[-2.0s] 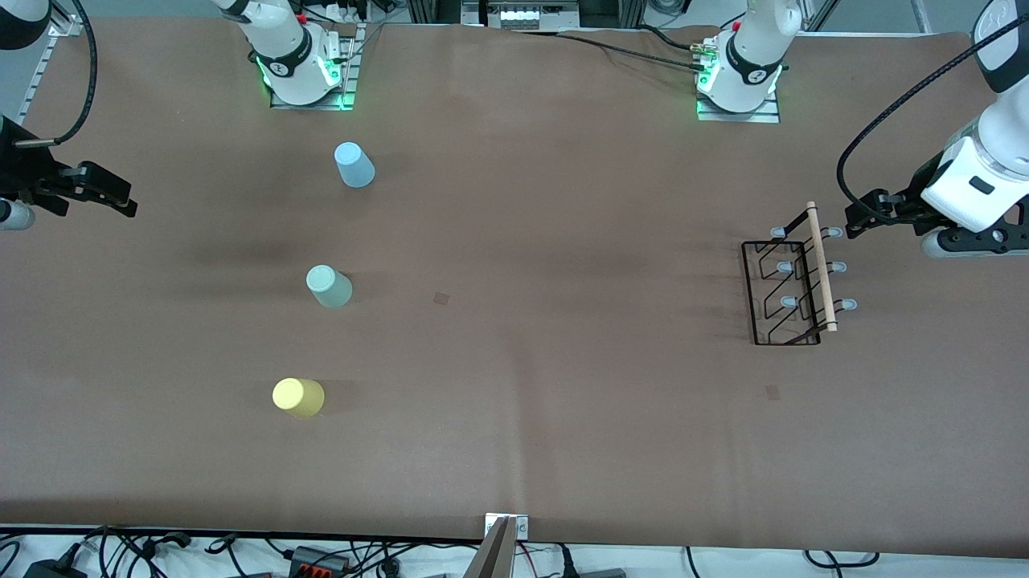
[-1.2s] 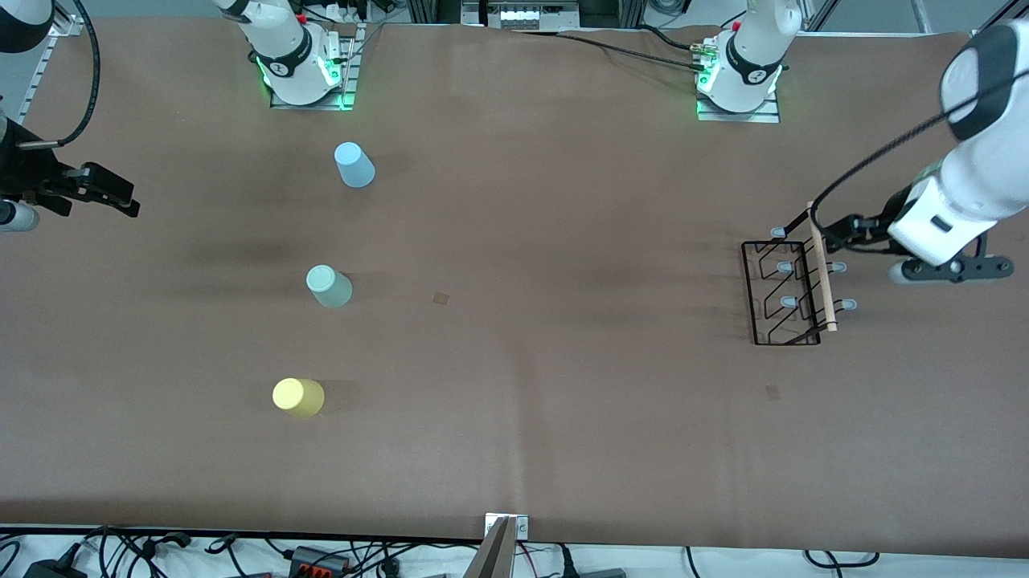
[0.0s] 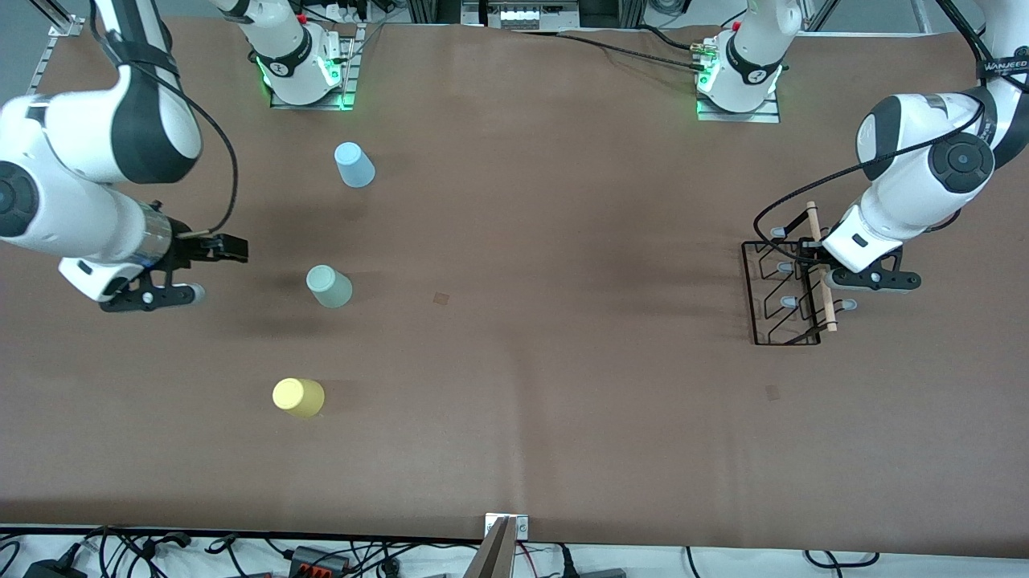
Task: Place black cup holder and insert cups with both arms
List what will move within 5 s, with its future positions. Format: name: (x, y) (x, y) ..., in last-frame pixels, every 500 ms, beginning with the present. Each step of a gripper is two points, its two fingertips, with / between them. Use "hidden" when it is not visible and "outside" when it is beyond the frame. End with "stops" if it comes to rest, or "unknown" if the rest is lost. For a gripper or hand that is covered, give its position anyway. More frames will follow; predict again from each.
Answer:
black wire cup holder with wooden handle: (794, 283) (794, 283) (778, 284) (686, 277) (593, 258) (526, 239) stops
pale green cup: (330, 286) (330, 286) (330, 286) (330, 286) (330, 286) (330, 285) (342, 267) (354, 250) (369, 231) (439, 201) (491, 195)
robot's left gripper: (803, 267)/(831, 268) (810, 267)/(824, 268) (794, 267)/(802, 268) (703, 254)/(711, 256) (589, 231)/(597, 233) (522, 219)/(530, 220) (517, 226)/(526, 227) (550, 239)/(593, 240) (673, 229)/(734, 232) (751, 218)/(816, 227) (817, 222)/(881, 229)
robot's right gripper: (190, 263)/(242, 257) (256, 280)/(305, 276) (285, 284)/(329, 286) (298, 275)/(339, 281) (303, 275)/(344, 282) (310, 275)/(339, 280) (294, 254)/(325, 259) (289, 245)/(321, 249) (348, 216)/(381, 216) (428, 173)/(462, 171) (468, 180)/(501, 180)

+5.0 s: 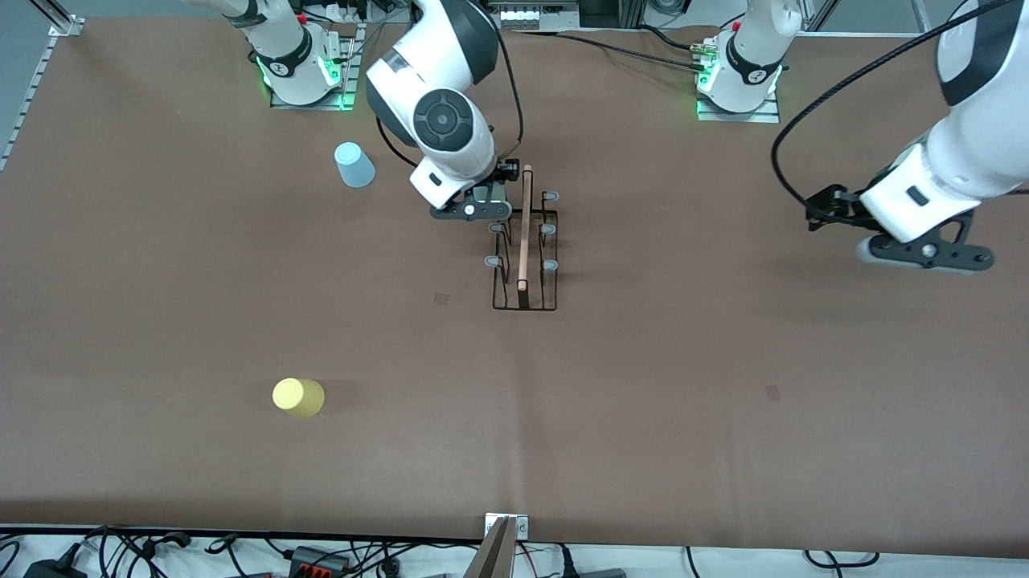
yellow cup: (299, 397) (299, 397) (299, 397) (299, 397) (299, 397) (299, 397) (299, 397) (299, 398) (297, 399) (296, 393) (359, 348)
robot's left gripper: (813, 224)/(877, 232) (825, 213)/(888, 218) (837, 222)/(900, 225) stops
robot's right gripper: (467, 180)/(499, 179) (478, 181)/(510, 180) (481, 186)/(512, 186) (477, 195)/(516, 196) (399, 238)/(447, 252) (284, 338)/(327, 355) (278, 388)/(321, 397) (262, 393)/(306, 399) (265, 393)/(308, 398) (273, 396)/(304, 397) (314, 347)/(349, 345)

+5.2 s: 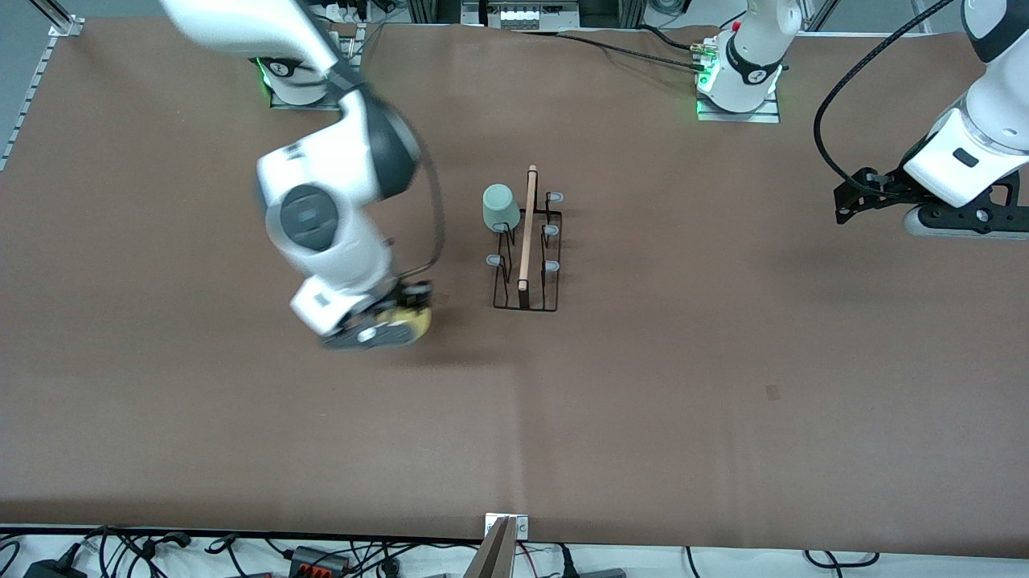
yellow cup: (407, 318) (481, 273) (497, 267) (502, 267) stops
robot's right gripper: (382, 313)/(417, 310) (459, 264)/(493, 265) (468, 261)/(501, 264) (477, 260)/(509, 262) (481, 256)/(521, 260) (426, 269)/(477, 277) (306, 301)/(360, 312) (218, 305)/(272, 318) (82, 283)/(140, 291) (55, 266)/(116, 269) (67, 235)/(128, 238)

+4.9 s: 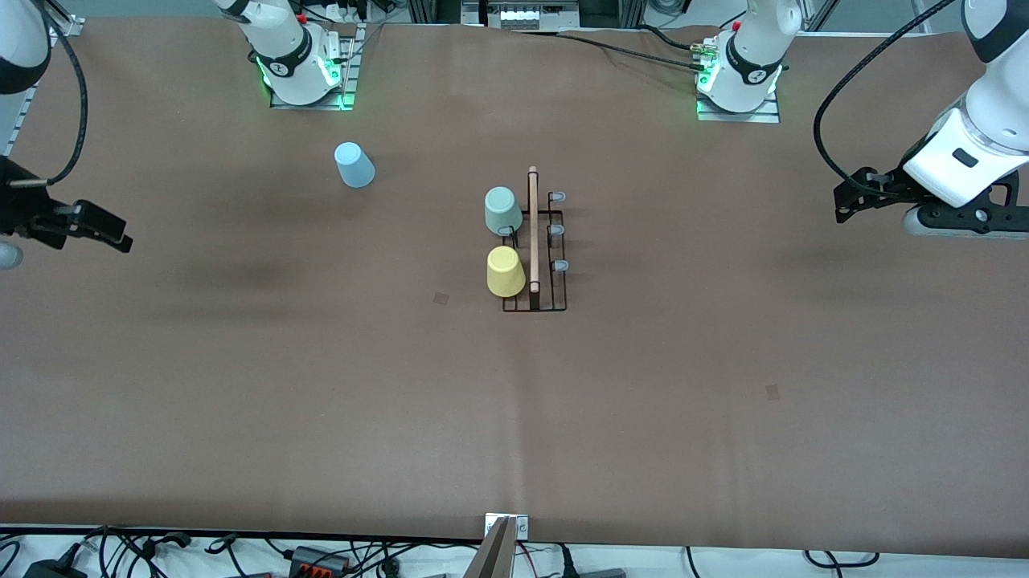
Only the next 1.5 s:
robot's right gripper: (66, 243)/(127, 246) (61, 215)/(124, 218) stops

